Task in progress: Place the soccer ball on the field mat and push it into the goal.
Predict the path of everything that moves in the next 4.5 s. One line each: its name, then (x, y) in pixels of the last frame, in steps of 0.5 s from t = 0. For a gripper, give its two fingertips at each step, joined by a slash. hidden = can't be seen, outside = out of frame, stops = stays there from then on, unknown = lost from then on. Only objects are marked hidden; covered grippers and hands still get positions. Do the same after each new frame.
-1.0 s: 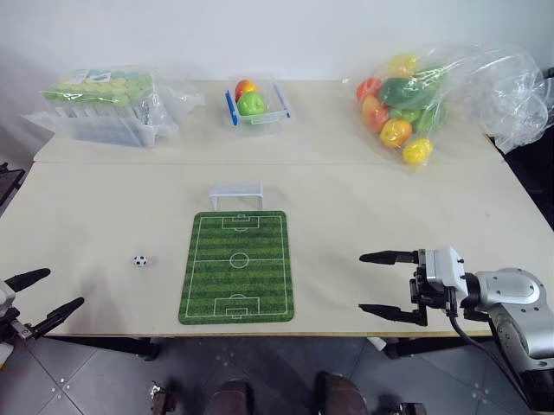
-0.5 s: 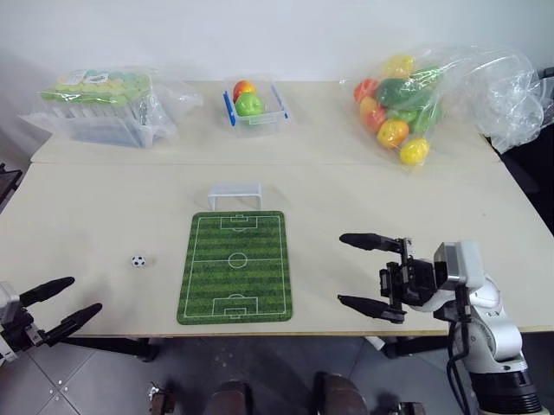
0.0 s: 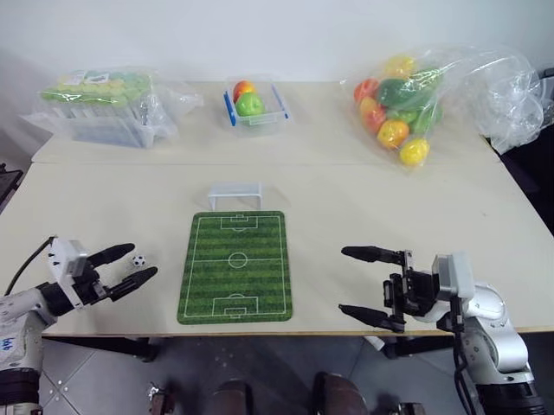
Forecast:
small black and white soccer ball: (138, 261) (141, 259) (162, 259) (243, 294) (245, 298) (244, 302) (244, 303) (243, 303) (246, 298) (249, 277)
left gripper: (135, 246)/(158, 269) (142, 252)/(156, 262) (169, 252)/(177, 261) (252, 287)/(254, 302) (254, 289)/(255, 306) (252, 289)/(253, 312) (241, 292)/(242, 317) (215, 312)/(215, 331) (238, 327)/(238, 333) (261, 284)/(262, 290)
right gripper: (341, 251)/(338, 306) (350, 268)/(345, 324) (354, 262)/(347, 317) (376, 266)/(370, 320) (372, 265)/(364, 320) (364, 271)/(358, 325) (358, 272)/(352, 326) (352, 274)/(349, 329) (347, 285)/(347, 344) (349, 280)/(345, 336)

